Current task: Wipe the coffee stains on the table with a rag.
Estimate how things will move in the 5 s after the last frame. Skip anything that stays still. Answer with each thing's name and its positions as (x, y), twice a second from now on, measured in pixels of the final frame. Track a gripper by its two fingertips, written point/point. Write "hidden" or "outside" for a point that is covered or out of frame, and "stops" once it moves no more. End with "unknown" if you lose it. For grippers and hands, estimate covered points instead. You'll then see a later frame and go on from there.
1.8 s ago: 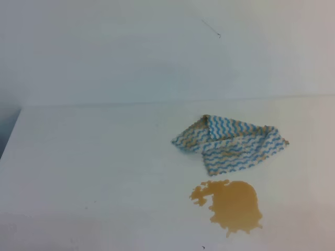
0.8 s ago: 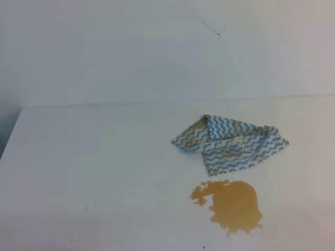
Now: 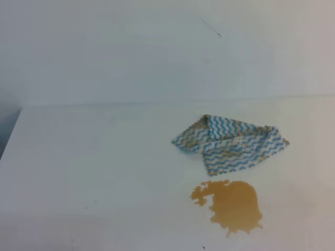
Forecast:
blue and white wavy-striped rag: (230, 144) (230, 144) (230, 144) (230, 144) (230, 144) (231, 145) (233, 170) (229, 199) (229, 225) (227, 233) (223, 209)
black robot gripper: outside outside outside (255, 145)/(253, 139) (219, 138)/(217, 132) (217, 150)/(214, 145) (220, 168)/(216, 162) (211, 211)/(206, 204) (218, 236)/(214, 234) (215, 238)/(211, 235) (208, 189)/(204, 181)

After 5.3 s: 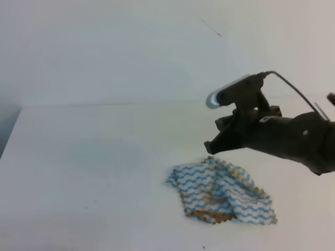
blue and white wavy-striped rag: (221, 193) (222, 200) (223, 207) (189, 204) (253, 169) (259, 203) (270, 198) (282, 193) (291, 183) (293, 174) (293, 174)
black robot gripper: (209, 153)/(205, 144) (219, 190)/(215, 182) (229, 226)/(224, 220) (182, 223)/(177, 218) (247, 180)/(242, 175) (256, 231)/(251, 225) (261, 220)/(255, 214) (265, 209)/(259, 202) (260, 178)/(255, 171) (285, 112)/(280, 103) (319, 74)/(312, 62)

